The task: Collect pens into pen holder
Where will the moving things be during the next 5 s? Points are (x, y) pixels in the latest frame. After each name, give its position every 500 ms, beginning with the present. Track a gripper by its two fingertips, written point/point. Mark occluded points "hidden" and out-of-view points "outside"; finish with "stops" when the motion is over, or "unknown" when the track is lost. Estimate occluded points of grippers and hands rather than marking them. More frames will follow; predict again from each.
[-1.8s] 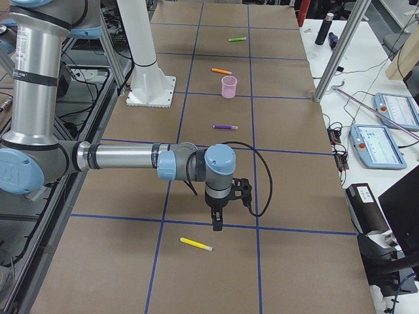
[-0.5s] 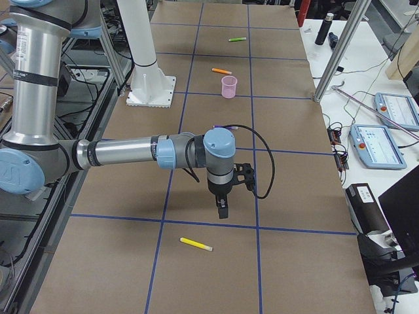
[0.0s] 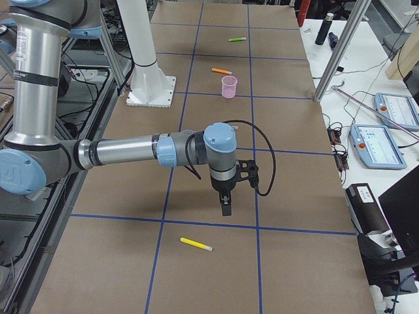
yellow pen: (196, 244) (196, 244) (196, 244) (196, 244) (196, 244) (196, 244) (197, 244) (198, 243) (227, 198) (245, 149) (245, 119)
robot's left gripper: outside outside outside outside outside outside outside outside outside outside outside/(240, 0)
robot's right gripper: (224, 192)/(227, 214) (220, 216)/(218, 239) (214, 233)/(208, 257) (213, 234)/(207, 255) (210, 238)/(206, 250) (207, 242)/(204, 252) (206, 246)/(203, 253) (209, 242)/(208, 246) (236, 200)/(236, 204) (255, 146)/(256, 149) (258, 100)/(260, 103)

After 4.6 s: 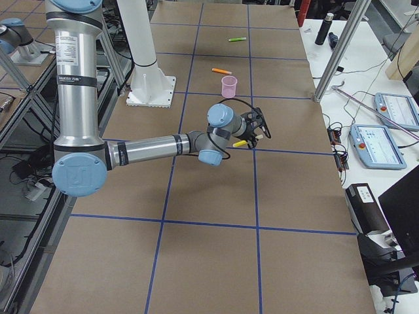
yellow pen: (248, 141) (244, 114) (240, 88) (236, 71) (232, 77) (229, 85) (228, 88) (228, 88) (228, 88) hidden hidden
robot's left gripper: outside outside/(240, 1) stops
robot's right gripper: (256, 138)/(257, 141) (258, 93)/(259, 96) (248, 70)/(249, 73) (242, 70)/(243, 72) (237, 70)/(238, 72) (236, 66)/(239, 73) (245, 63)/(248, 75) (259, 81)/(261, 93) (250, 97)/(250, 109) (236, 111)/(238, 122) (231, 117)/(233, 127)

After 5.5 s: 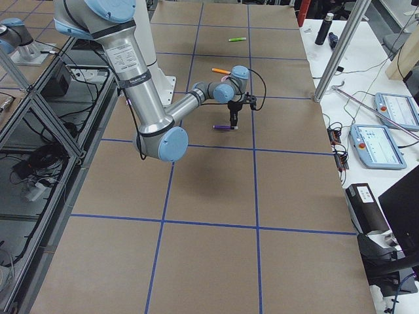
purple pen: (225, 127) (225, 127) (225, 127) (226, 126) (235, 111) (244, 94) (240, 87) (237, 81) (232, 82) (229, 86) (228, 88)
robot's left gripper: outside/(240, 4) outside/(240, 4) outside/(240, 4) outside/(240, 4) outside/(240, 4) outside/(240, 4) (248, 1)/(239, 6) (247, 2)/(239, 7) (247, 2)/(239, 7) (248, 6)/(241, 10) (247, 21)/(243, 25)
robot's right gripper: (231, 122)/(232, 129) (231, 123)/(231, 129) (230, 126)/(230, 131) (230, 126)/(230, 128) (237, 113)/(237, 115) (249, 89)/(248, 91) (248, 72)/(247, 74) (241, 73)/(240, 75) (240, 69)/(237, 79) (252, 69)/(248, 81) (266, 83)/(265, 97)

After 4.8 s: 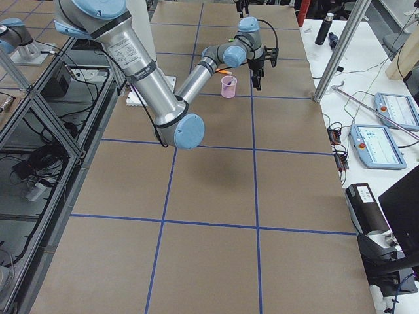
orange pen: (222, 71) (222, 71) (222, 71) (222, 71) (222, 70) (223, 66) (225, 62) (226, 63) (228, 65) (230, 68) (231, 73)
robot's left gripper: (247, 16)/(242, 19) (246, 33)/(241, 38) (234, 54)/(229, 60) (229, 67)/(225, 74) (228, 72)/(226, 75) (228, 73)/(227, 74) (231, 63)/(230, 64) (234, 58)/(233, 59) (233, 63)/(231, 64) (236, 67)/(234, 68) (237, 68)/(235, 69)
robot's right gripper: (262, 78)/(259, 90) (273, 101)/(275, 116) (272, 131)/(278, 149) (268, 153)/(275, 172) stops

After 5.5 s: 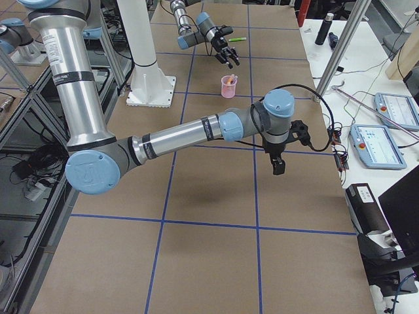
robot's left gripper: (238, 66)/(232, 69) (241, 65)/(232, 70) (242, 55)/(237, 63) (241, 33)/(237, 41) (235, 24)/(234, 31) (234, 27)/(236, 34) (240, 33)/(242, 38) (242, 34)/(242, 39) (242, 37)/(242, 41) stops
robot's right gripper: (268, 153)/(276, 173) (268, 154)/(276, 174) (261, 165)/(268, 185) (243, 192)/(248, 214) (237, 201)/(241, 223) (234, 205)/(237, 228) stops

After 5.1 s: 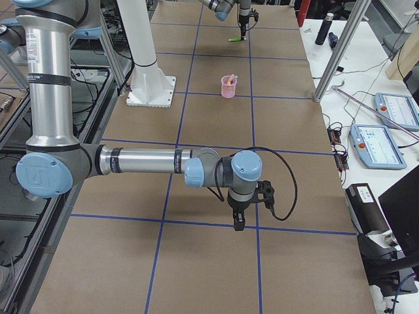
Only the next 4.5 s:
green pen: (238, 39) (238, 39) (238, 39) (238, 39) (239, 38) (241, 38) (249, 40) (252, 45) (245, 57) (238, 68)
robot's left gripper: (242, 39)/(243, 41) (242, 39)/(242, 41) (242, 39)/(242, 41) (242, 40)/(243, 42) (243, 40)/(243, 42) (247, 38)/(247, 39) (260, 37)/(259, 37) (260, 47)/(258, 48) (250, 60)/(248, 60) (242, 68)/(240, 69)

